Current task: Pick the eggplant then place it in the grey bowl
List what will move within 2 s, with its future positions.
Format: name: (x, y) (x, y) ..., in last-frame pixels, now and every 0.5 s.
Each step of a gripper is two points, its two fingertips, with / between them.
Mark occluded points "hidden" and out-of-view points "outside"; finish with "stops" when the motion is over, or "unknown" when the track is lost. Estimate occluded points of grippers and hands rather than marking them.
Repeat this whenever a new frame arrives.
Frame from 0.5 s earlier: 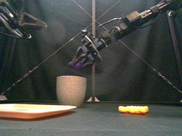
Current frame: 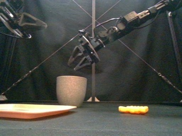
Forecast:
right gripper: (69, 66)/(75, 70) (100, 26)/(102, 34) (123, 19)/(120, 28) (146, 13)/(138, 23) (159, 9)/(149, 19)

